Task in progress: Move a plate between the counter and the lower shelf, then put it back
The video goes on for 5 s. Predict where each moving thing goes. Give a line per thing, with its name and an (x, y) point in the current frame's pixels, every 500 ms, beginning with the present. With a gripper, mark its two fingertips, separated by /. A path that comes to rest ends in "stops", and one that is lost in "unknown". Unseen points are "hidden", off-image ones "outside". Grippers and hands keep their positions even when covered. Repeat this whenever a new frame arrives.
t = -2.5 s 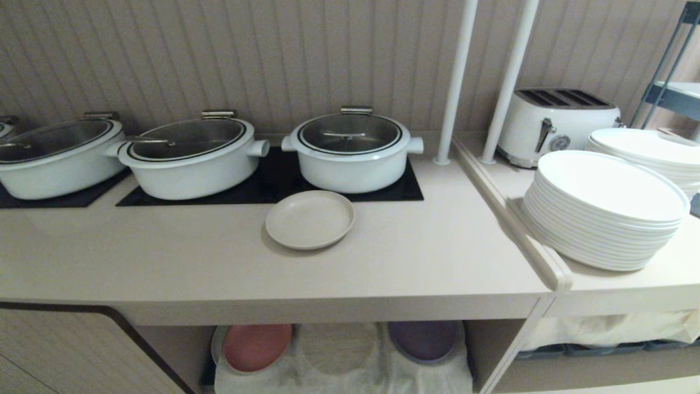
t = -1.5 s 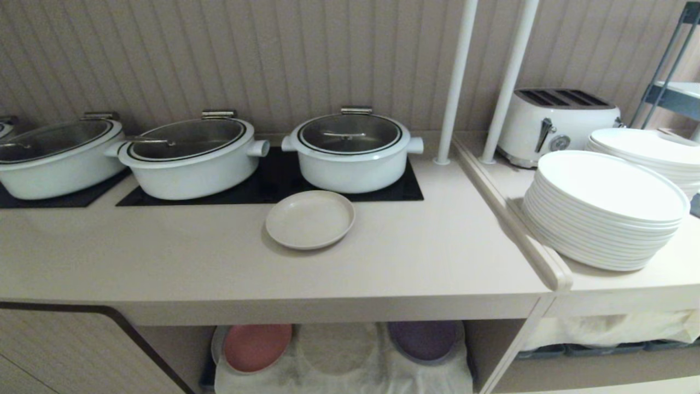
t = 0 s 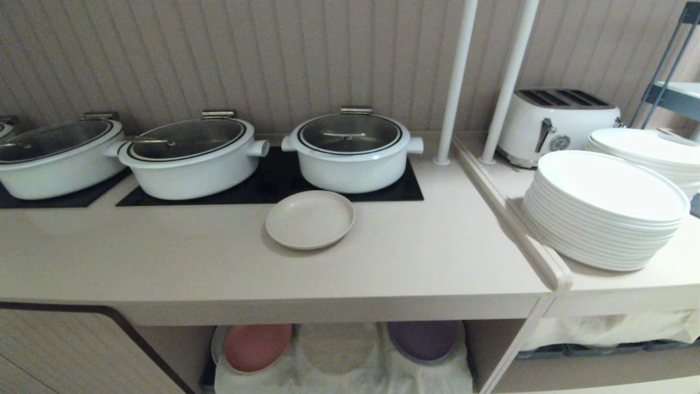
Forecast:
robot's left gripper: outside outside outside outside (10, 392)/(11, 393) (5, 240)/(7, 241) (121, 158)/(122, 158) (196, 141)/(198, 141) (256, 196)/(257, 196) (269, 211)/(270, 211) (263, 210)/(268, 210)

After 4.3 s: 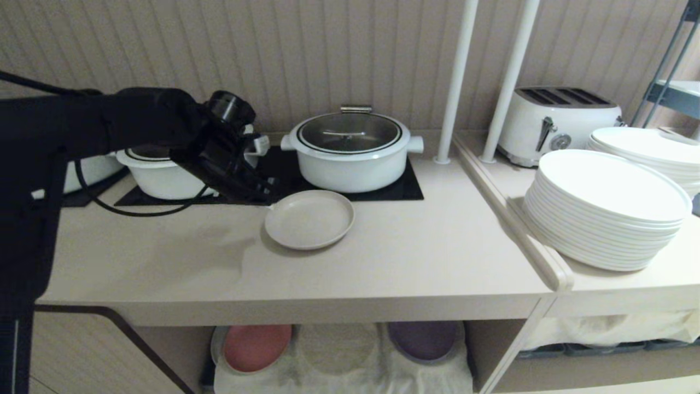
robot's left gripper: (268, 208)/(269, 208) (267, 210)/(268, 210) (255, 205)/(278, 206) (244, 207)/(280, 212) (253, 211)/(291, 216) (255, 215)/(294, 222) (256, 215)/(296, 222) (253, 214)/(294, 219) (263, 213)/(287, 215) (275, 211)/(276, 211) (272, 210)/(273, 210)

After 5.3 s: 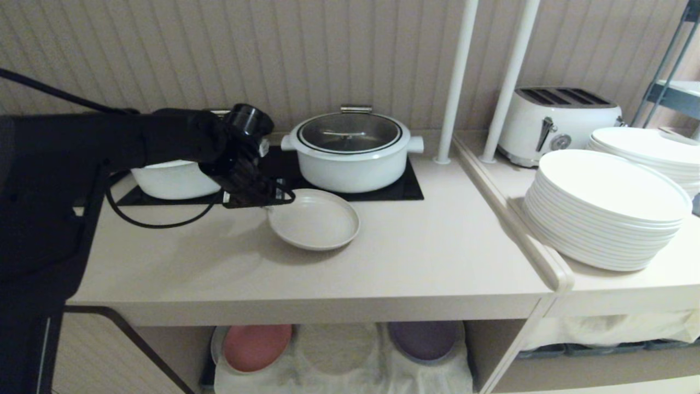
beige plate: (314, 220) (315, 212) (303, 225) (283, 248) (255, 277) (206, 323) (176, 355) (148, 389) (144, 393) stops
robot's left gripper: (269, 207)/(270, 207) (267, 203)/(268, 203) (264, 202)/(265, 201) (241, 219)/(243, 218) (176, 272)/(178, 272) (121, 298)/(123, 297) (77, 342)/(80, 341) (39, 388)/(41, 388) outside outside outside

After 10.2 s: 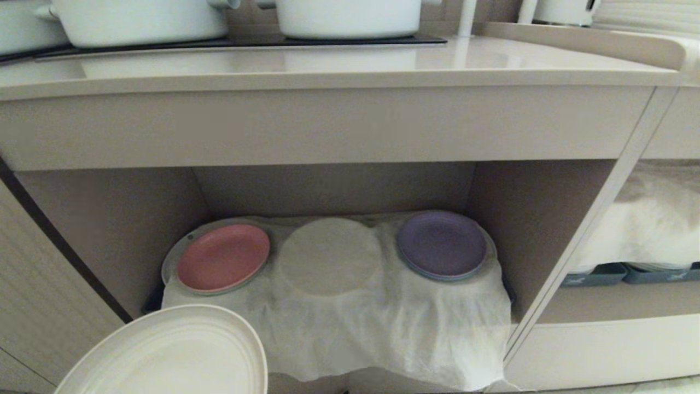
beige plate: (153, 393) (154, 393) (154, 393) (156, 393) (163, 393) (186, 379) (218, 351) (244, 330) (267, 315) (290, 300) (305, 287)
robot's left gripper: outside outside outside outside outside outside (132, 366)/(134, 366) (176, 332)/(178, 331) (209, 311)/(211, 310) (229, 308)/(230, 307) (252, 285)/(253, 285)

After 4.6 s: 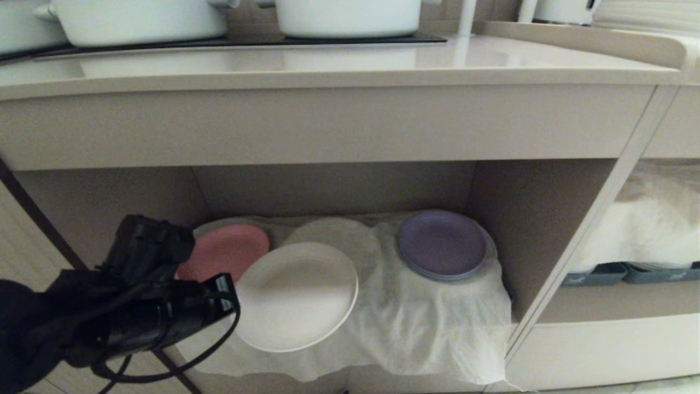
beige plate: (294, 297) (307, 284) (319, 273) (323, 272) (327, 266) stops
robot's left gripper: (234, 304)/(235, 303) (253, 287)/(255, 286) (266, 281)/(268, 280) (273, 281)/(274, 280) (278, 273)/(279, 272) (280, 272)/(282, 272) stops

